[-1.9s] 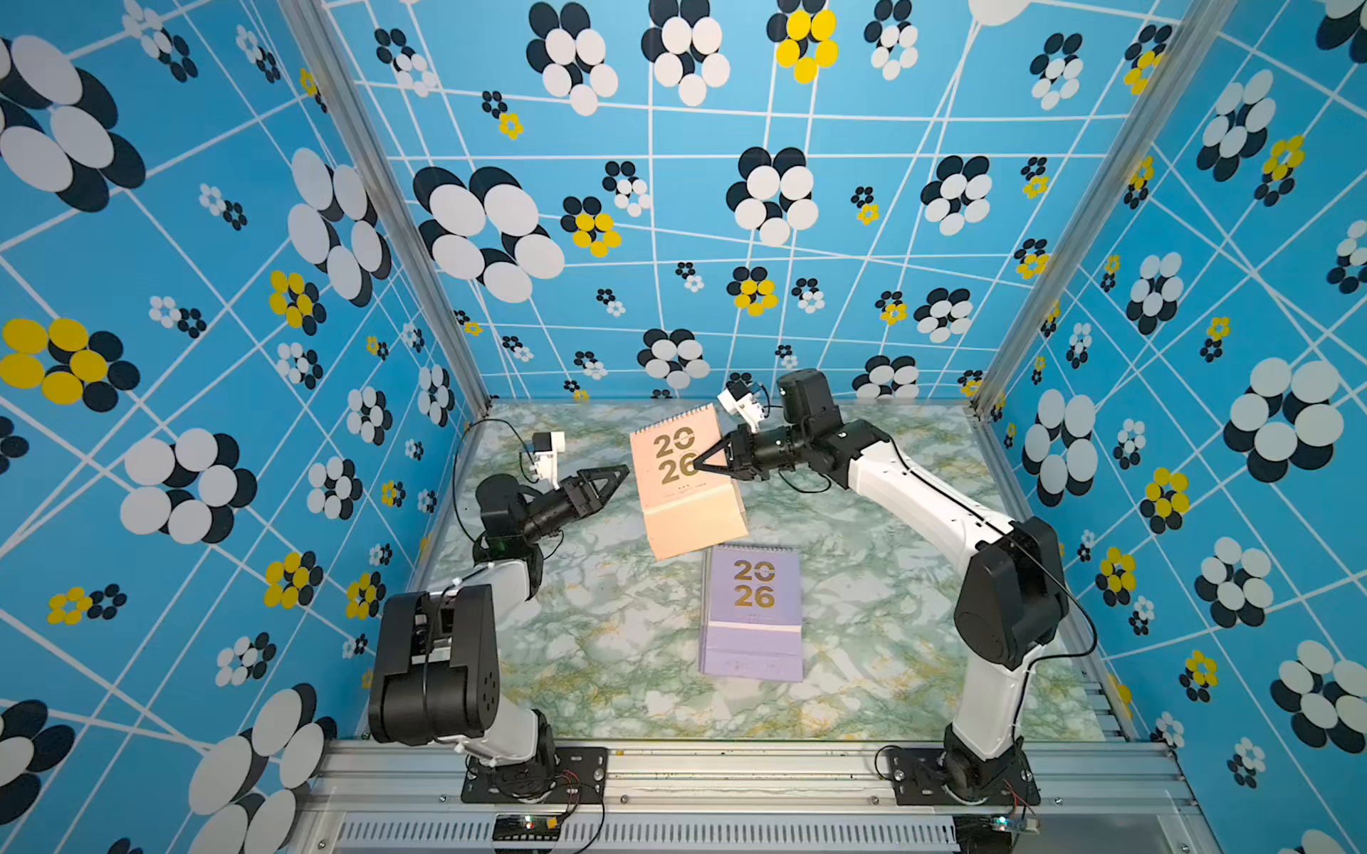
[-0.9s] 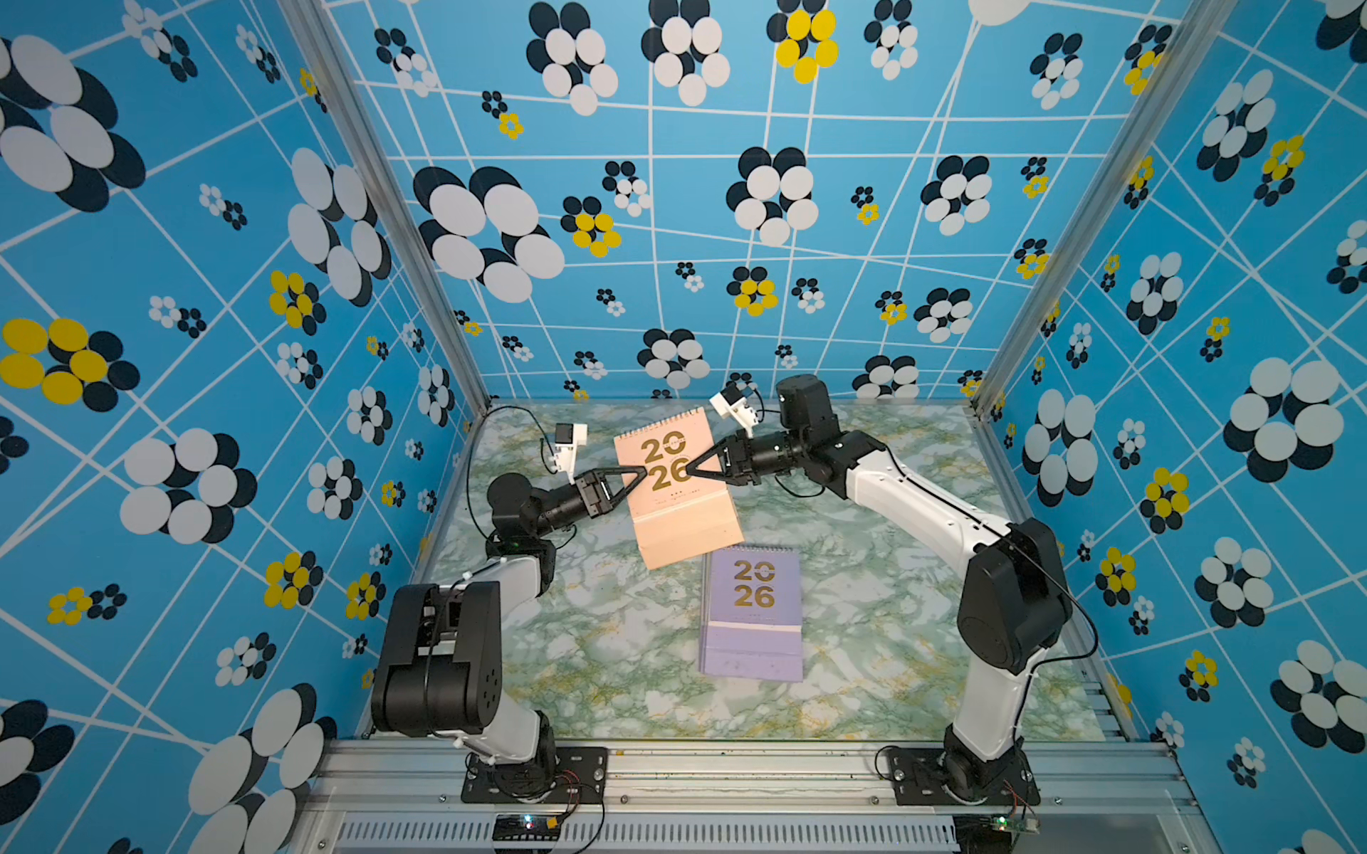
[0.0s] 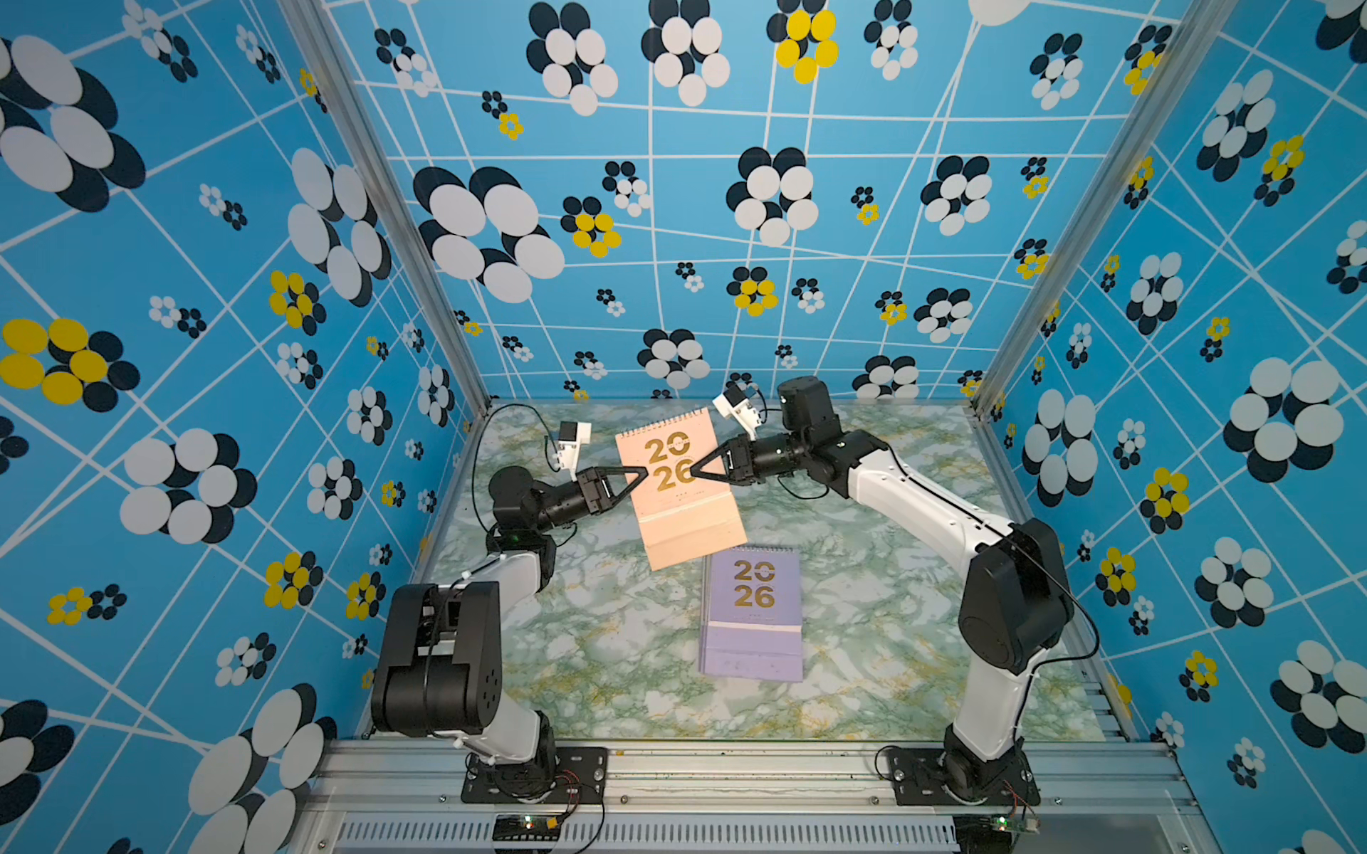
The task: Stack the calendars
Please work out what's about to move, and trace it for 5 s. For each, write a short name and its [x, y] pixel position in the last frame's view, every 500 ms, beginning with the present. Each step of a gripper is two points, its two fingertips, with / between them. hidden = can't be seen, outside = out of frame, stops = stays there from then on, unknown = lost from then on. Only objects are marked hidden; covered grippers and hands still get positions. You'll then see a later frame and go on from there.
peach 2026 desk calendar: [681, 489] [697, 499] [719, 526] [735, 553] [752, 581] [757, 597] [756, 602] stops
robot's left gripper: [645, 473]/[646, 472] [662, 475]/[664, 475] [691, 501]/[692, 501] [721, 544]/[723, 544] [733, 560]/[735, 558] [732, 569]/[734, 568] stops
robot's right gripper: [691, 472]/[693, 472] [733, 468]/[753, 470] [793, 481]/[828, 492] [799, 513]/[836, 525] [788, 546]/[826, 558] [779, 554]/[819, 565] [770, 565]/[812, 576] [765, 567]/[807, 578] stops

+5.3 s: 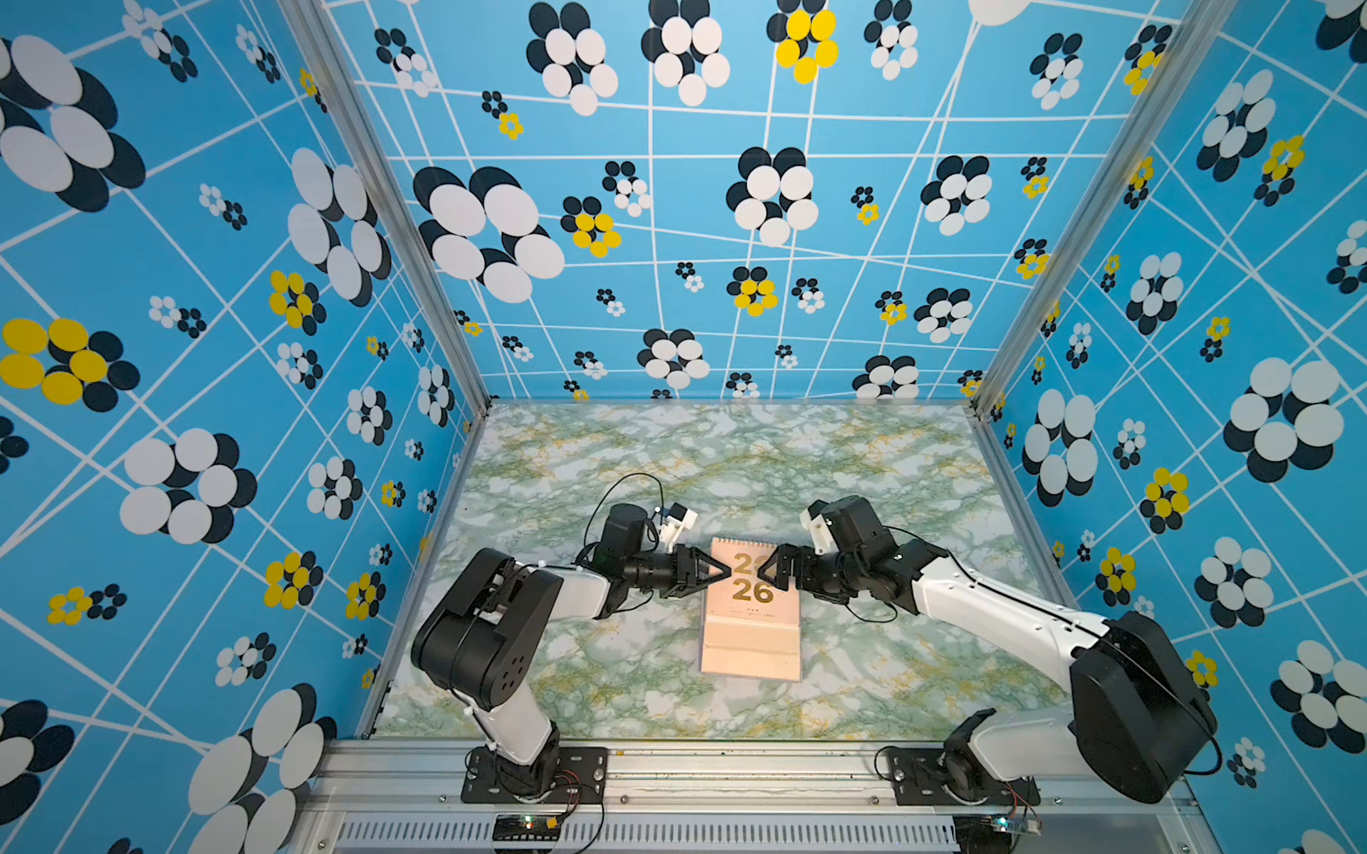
robot's left gripper: [721, 578]/[729, 572] [701, 566]/[730, 559] [682, 582]/[726, 589] [688, 584]/[736, 595] [698, 587]/[747, 597] [701, 594]/[752, 602] [708, 599]/[760, 607] [707, 598]/[760, 606] [709, 601]/[762, 610] [709, 601]/[762, 610] [668, 542]/[721, 548]
robot's right gripper: [760, 574]/[802, 585] [759, 575]/[801, 586] [766, 573]/[810, 586] [778, 565]/[821, 580] [777, 565]/[820, 581] [775, 566]/[818, 582] [766, 574]/[809, 588] [757, 576]/[800, 589] [755, 575]/[798, 587] [755, 576]/[798, 588] [787, 544]/[833, 555]

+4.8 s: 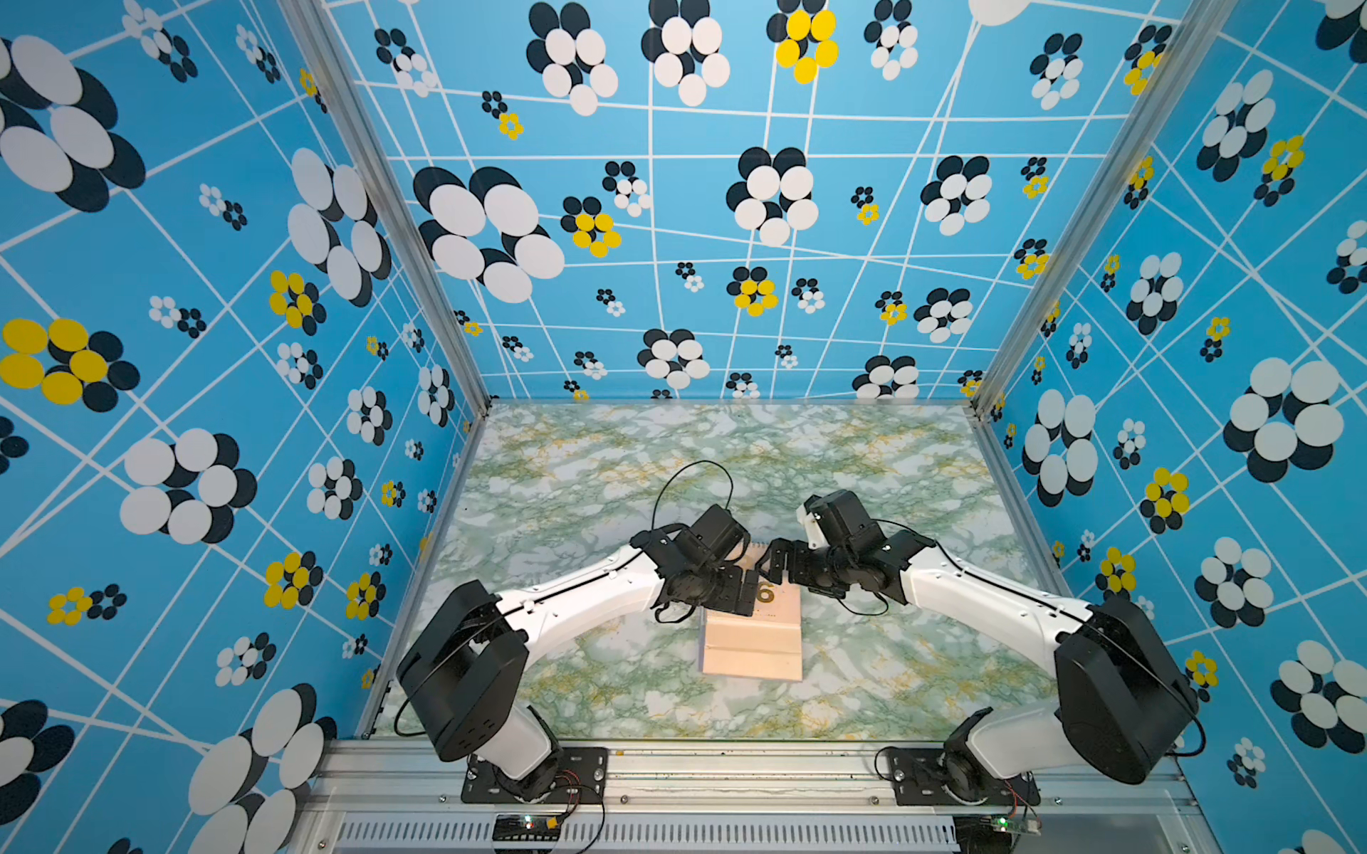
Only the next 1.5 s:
robot's left gripper: [700, 587]/[753, 598] [579, 501]/[633, 500] [540, 532]/[591, 527] [543, 517]/[594, 515]
robot's right gripper: [757, 567]/[801, 579] [864, 504]/[915, 519] [908, 498]/[961, 511] [896, 519]/[948, 527]

